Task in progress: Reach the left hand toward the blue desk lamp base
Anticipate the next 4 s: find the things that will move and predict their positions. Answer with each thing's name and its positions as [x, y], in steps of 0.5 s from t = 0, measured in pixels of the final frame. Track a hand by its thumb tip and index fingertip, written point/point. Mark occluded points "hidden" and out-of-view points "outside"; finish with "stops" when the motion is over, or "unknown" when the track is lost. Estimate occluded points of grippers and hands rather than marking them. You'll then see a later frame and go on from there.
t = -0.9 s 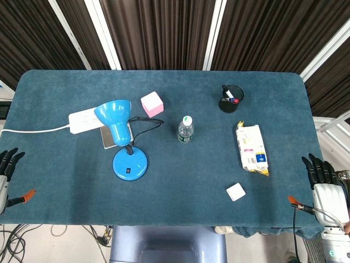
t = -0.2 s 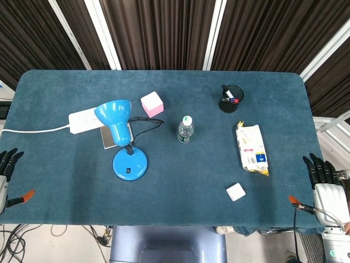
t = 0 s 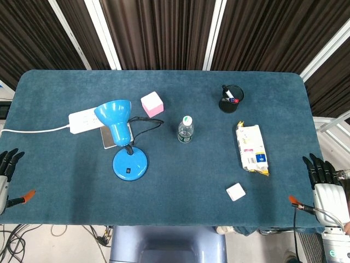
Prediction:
left robot hand: [35, 191]/[25, 153] [50, 187]/[48, 156] [90, 188]/[101, 168] [108, 191]/[120, 173] [113, 188]/[126, 171] [117, 187]/[129, 170] [118, 187]/[130, 170] [108, 183]/[116, 161] [92, 176]/[96, 147]

